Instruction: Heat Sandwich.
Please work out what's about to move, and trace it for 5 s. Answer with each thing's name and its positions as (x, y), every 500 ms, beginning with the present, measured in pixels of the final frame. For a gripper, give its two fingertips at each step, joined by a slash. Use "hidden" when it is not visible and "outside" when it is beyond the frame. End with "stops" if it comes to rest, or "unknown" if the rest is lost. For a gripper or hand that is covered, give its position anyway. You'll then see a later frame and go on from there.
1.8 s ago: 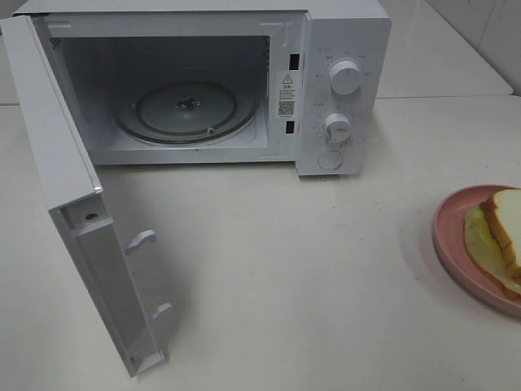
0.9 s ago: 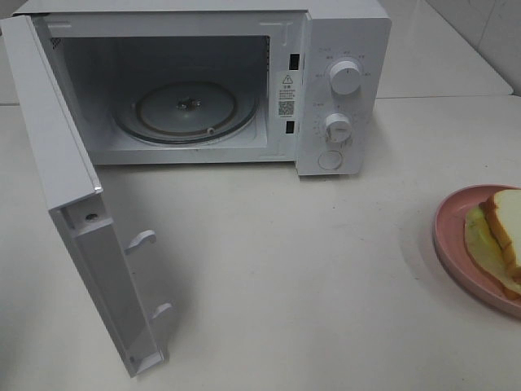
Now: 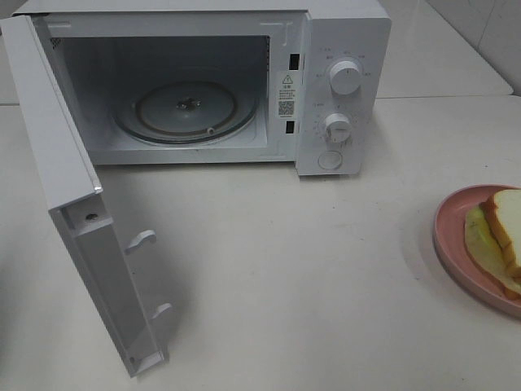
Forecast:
white microwave door: (77, 189) (77, 189) (77, 189) (95, 180) (142, 153) (161, 129) (165, 111) (164, 104) (164, 96) stops
black robot gripper: outside outside (18, 192)/(7, 147) (52, 179)/(42, 135) (99, 164)/(82, 124) (158, 151)/(130, 116) (214, 135)/(181, 101) (256, 127)/(221, 96) (298, 119)/(260, 90) (324, 126)/(285, 96) (322, 121)/(283, 92)

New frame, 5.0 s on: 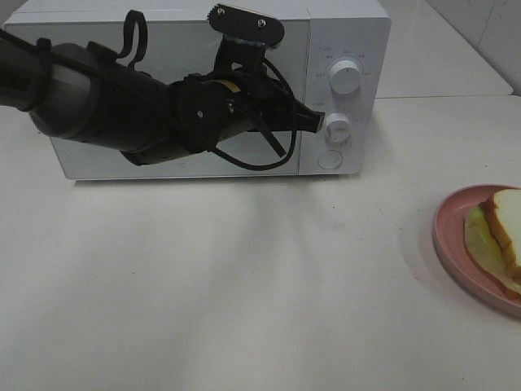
black robot gripper: (322, 121)/(283, 92) (288, 140)/(256, 112) (257, 161)/(231, 134) (259, 213)/(245, 186) (148, 201)/(142, 184) (81, 194)/(80, 182) outside outside outside outside outside

